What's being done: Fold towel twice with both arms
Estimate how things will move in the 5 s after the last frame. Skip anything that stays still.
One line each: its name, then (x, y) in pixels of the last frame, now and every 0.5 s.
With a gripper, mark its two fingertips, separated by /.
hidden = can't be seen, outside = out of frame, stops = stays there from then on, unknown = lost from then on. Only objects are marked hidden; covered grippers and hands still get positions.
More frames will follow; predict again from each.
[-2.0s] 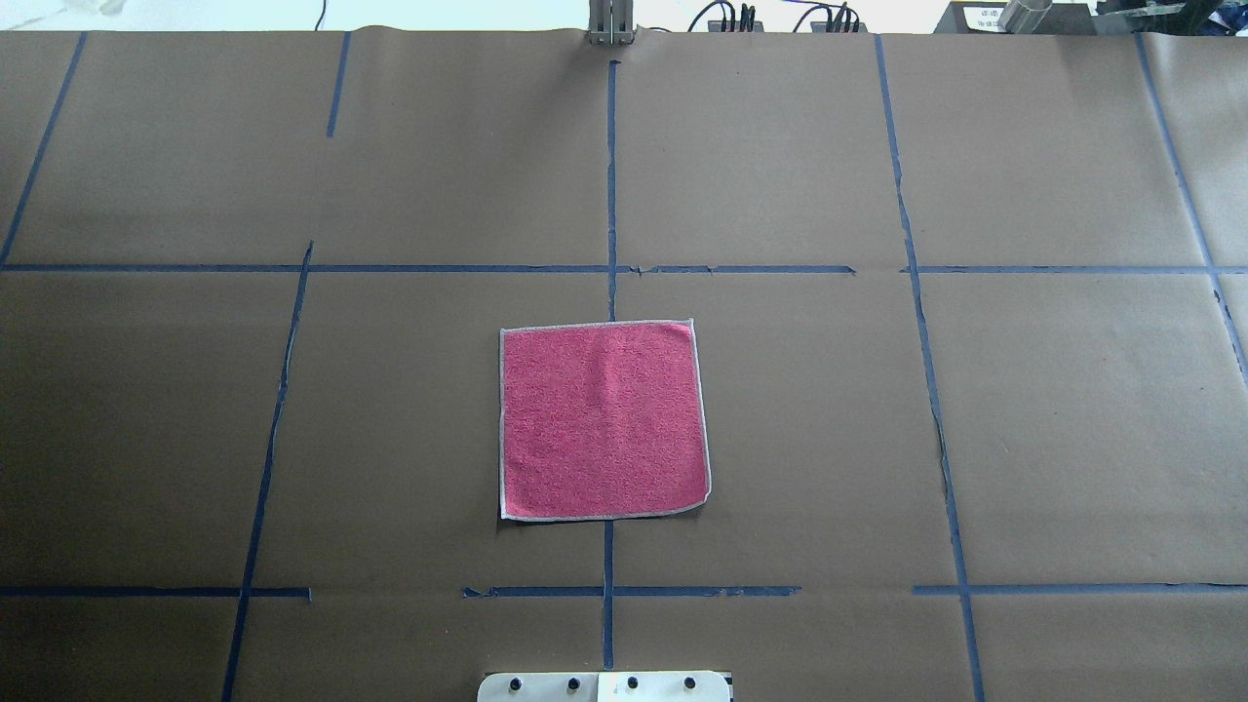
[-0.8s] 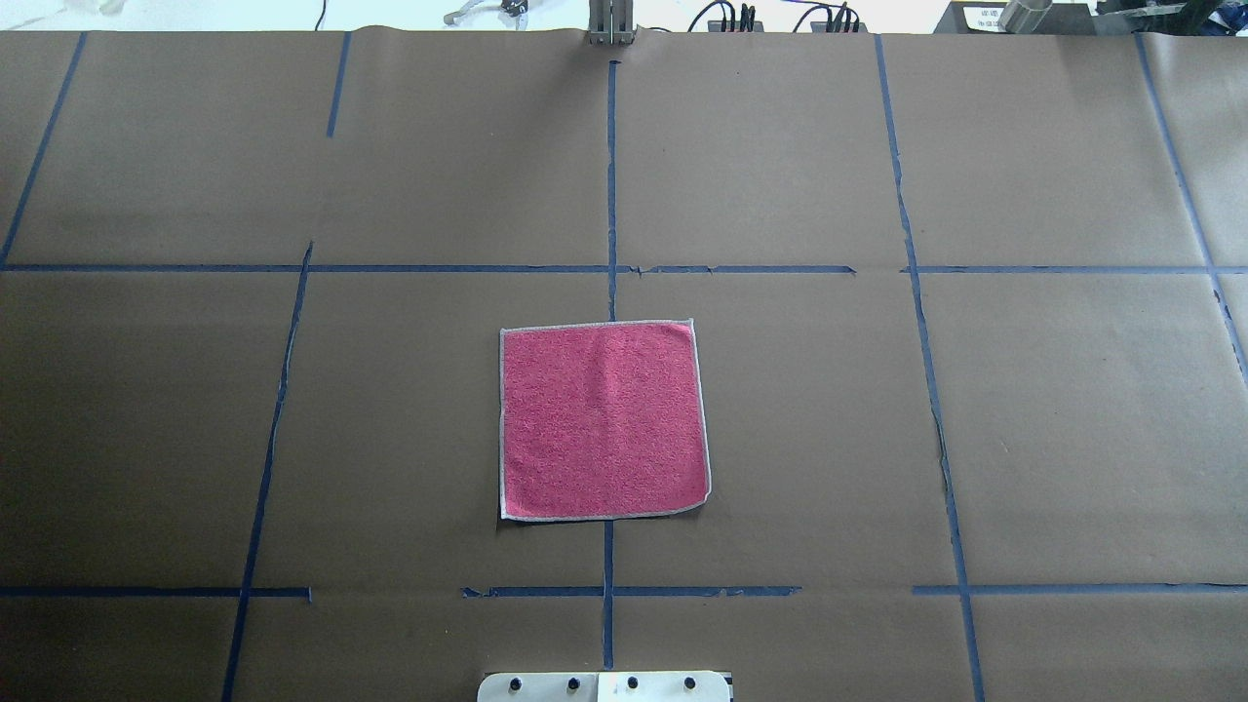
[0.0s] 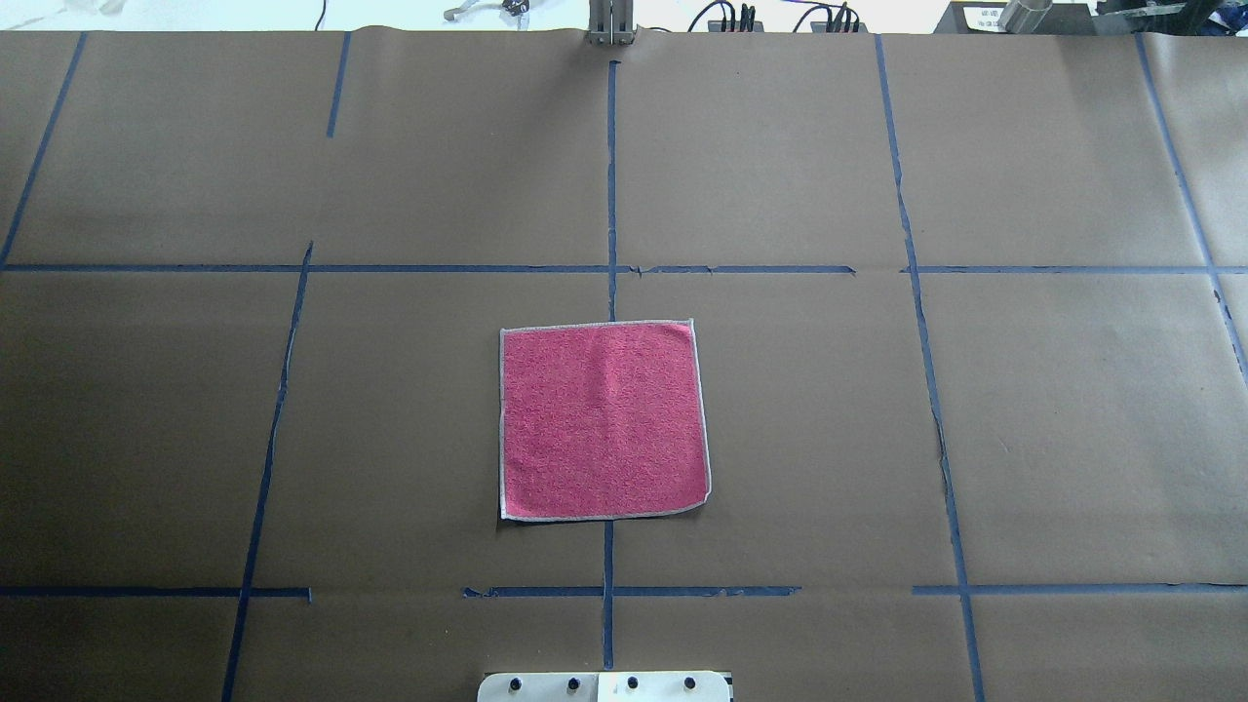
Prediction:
robot's left gripper: outside outside outside outside outside (56, 303)/(130, 295) (255, 372)/(328, 350) (359, 431)/(432, 405) (440, 502)/(510, 469) (467, 534)/(534, 502) (484, 523)/(527, 502)
robot's right gripper: outside (1137, 275)/(1215, 287) (970, 298)/(1045, 320) (780, 376)/(853, 404) (683, 444)/(751, 480) (678, 461)/(742, 495) (682, 478)/(729, 504) (693, 492)/(711, 503) (700, 493)/(701, 493) stops

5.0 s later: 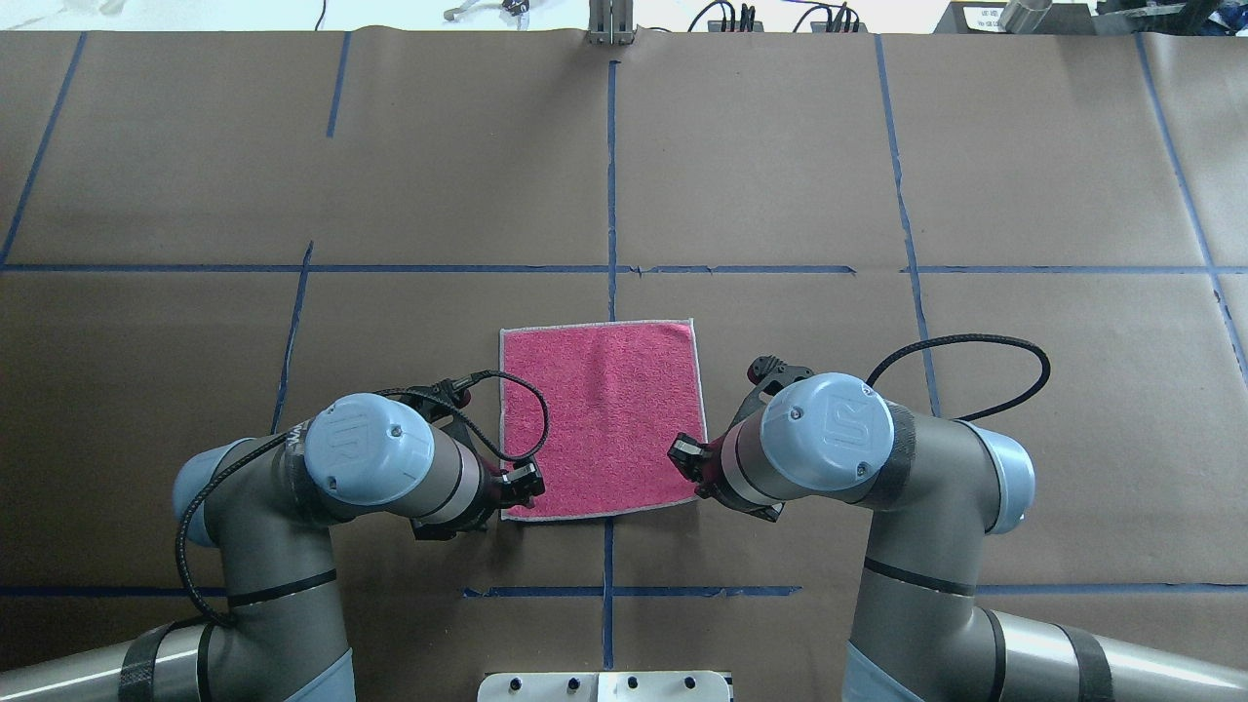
pink and grey towel: (603, 421) (603, 421) (614, 425) (620, 425) (622, 394) (620, 386) stops
robot's left gripper: (484, 523)/(527, 502) (510, 512)/(510, 512) (520, 511)/(521, 511) (527, 505)/(528, 505) (520, 428)/(520, 428) (513, 386)/(514, 386) (512, 382)/(513, 382) (513, 367)/(519, 363) (497, 353)/(530, 330) (499, 378)/(537, 350) (500, 416)/(537, 385)
robot's right gripper: (702, 488)/(703, 488) (702, 488)/(703, 488) (714, 494)/(715, 494) (717, 505)/(718, 505) (733, 450)/(734, 451) (722, 378)/(722, 378) (718, 358)/(719, 358) (714, 352)/(723, 360) (706, 329)/(738, 355) (716, 303)/(757, 337) (732, 291)/(774, 325)

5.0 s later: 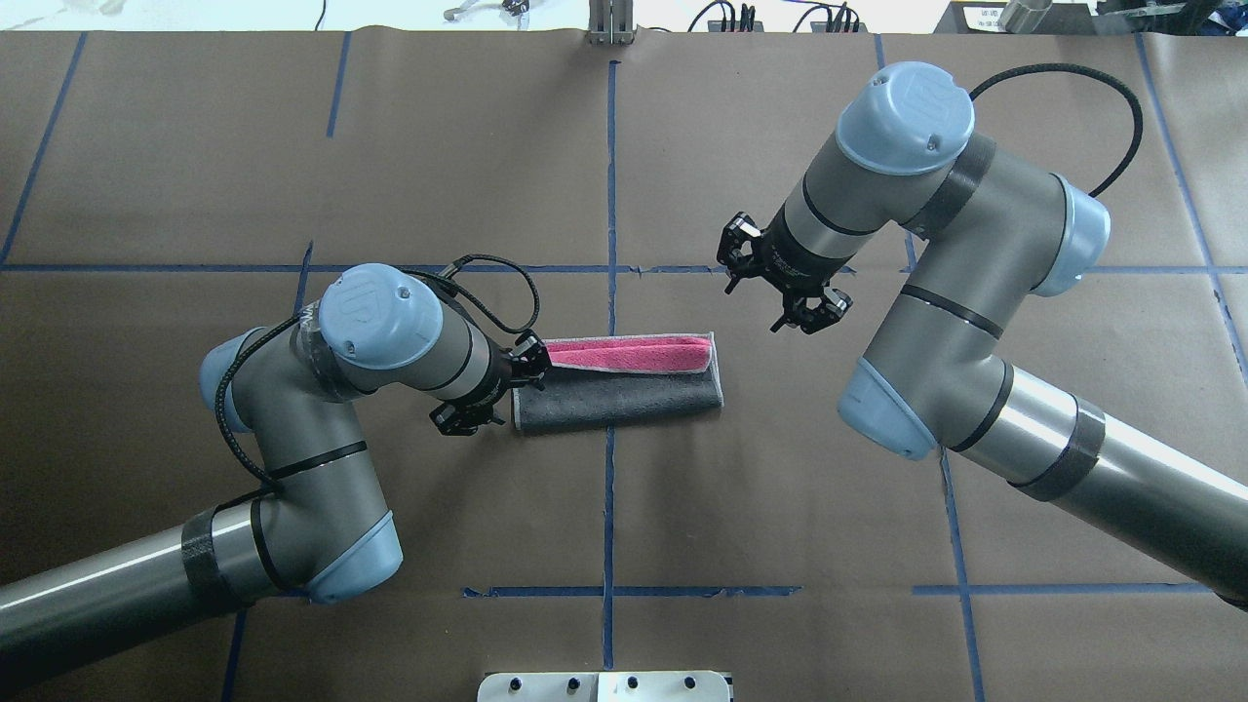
pink and grey towel: (616, 384) (616, 384) (616, 384) (616, 384) (610, 374) (606, 372) (631, 374) (646, 374) (653, 374) (647, 371) (643, 369)
robot's left gripper: (500, 416)/(537, 385) (501, 428)/(539, 394) (505, 446)/(543, 412) (522, 435)/(531, 427) (515, 397)/(516, 396) (512, 393)/(512, 393) (582, 364)/(583, 364) (661, 367)/(661, 366) (697, 389)/(712, 382) (665, 389)/(732, 366) (531, 343)/(602, 315)
robot's right gripper: (732, 291)/(774, 325) (730, 283)/(779, 324) (733, 277)/(794, 327) (735, 276)/(796, 327) (740, 277)/(801, 328) (750, 281)/(812, 333) (800, 278)/(864, 330) (831, 278)/(896, 329) (839, 283)/(905, 333) (844, 279)/(911, 328) (935, 246)/(1008, 287)

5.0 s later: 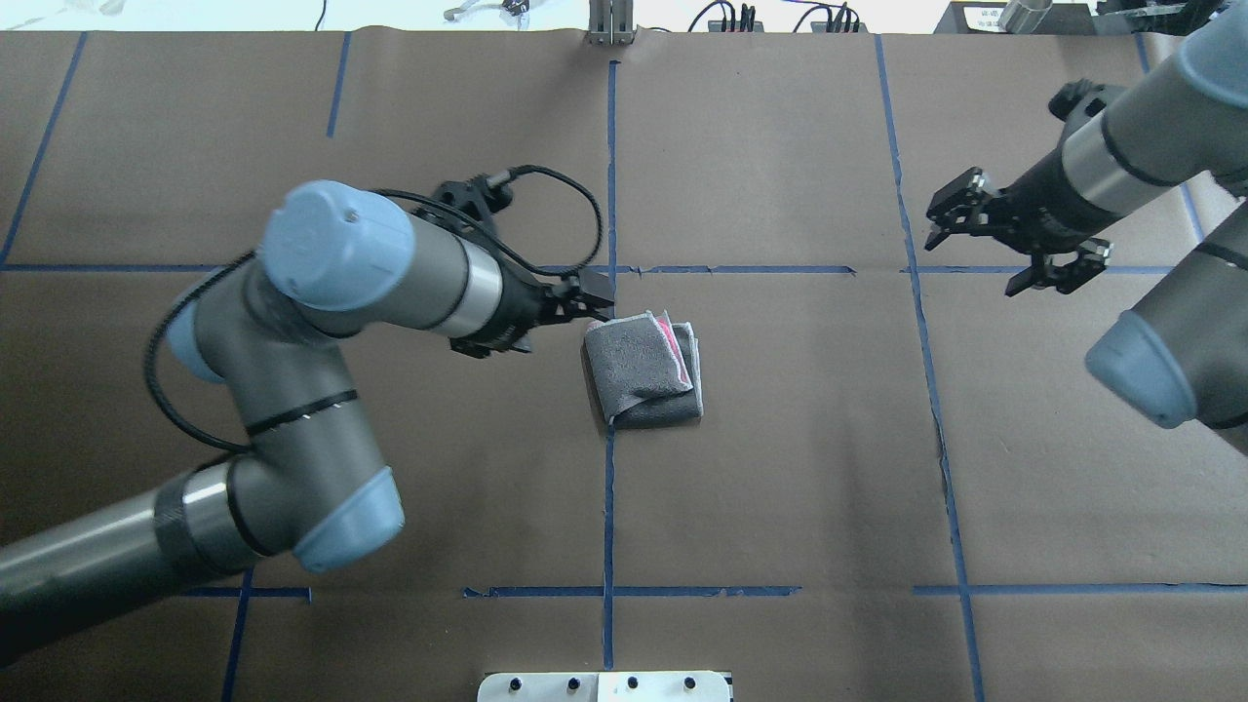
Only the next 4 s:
robot's left gripper: (531, 343)/(602, 315) (299, 279)/(369, 268) (29, 227)/(101, 241) outside outside outside outside stops
robot's right gripper: (935, 246)/(1008, 287) (1102, 239)/(1182, 264) outside outside outside outside outside stops

